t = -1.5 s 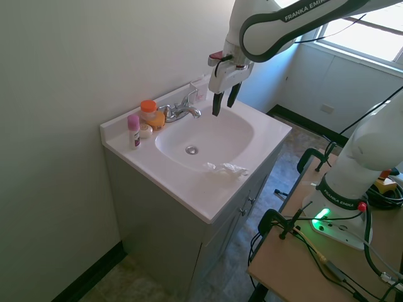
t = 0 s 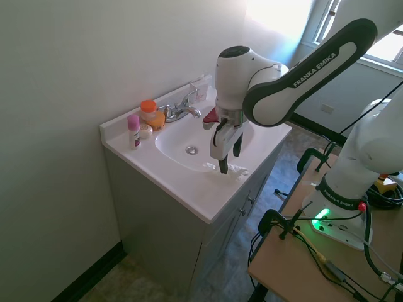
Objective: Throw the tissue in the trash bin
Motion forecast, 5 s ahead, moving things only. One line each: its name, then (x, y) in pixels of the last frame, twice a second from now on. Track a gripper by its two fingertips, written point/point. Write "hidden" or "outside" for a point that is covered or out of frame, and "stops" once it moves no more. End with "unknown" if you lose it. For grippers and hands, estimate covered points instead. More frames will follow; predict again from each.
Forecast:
crumpled white tissue: (227, 169) (227, 169) (228, 169) (229, 169) (223, 128) (238, 96) (258, 65) (254, 83) (251, 98) hidden hidden
robot gripper: (224, 174)/(236, 157) (223, 174)/(232, 160) (221, 174)/(228, 163) (221, 171)/(224, 165) (215, 128)/(219, 123) (234, 93)/(239, 91) (258, 60)/(263, 60) (253, 78)/(257, 79) (249, 93)/(252, 95) (245, 94)/(252, 97) (242, 95)/(252, 99)

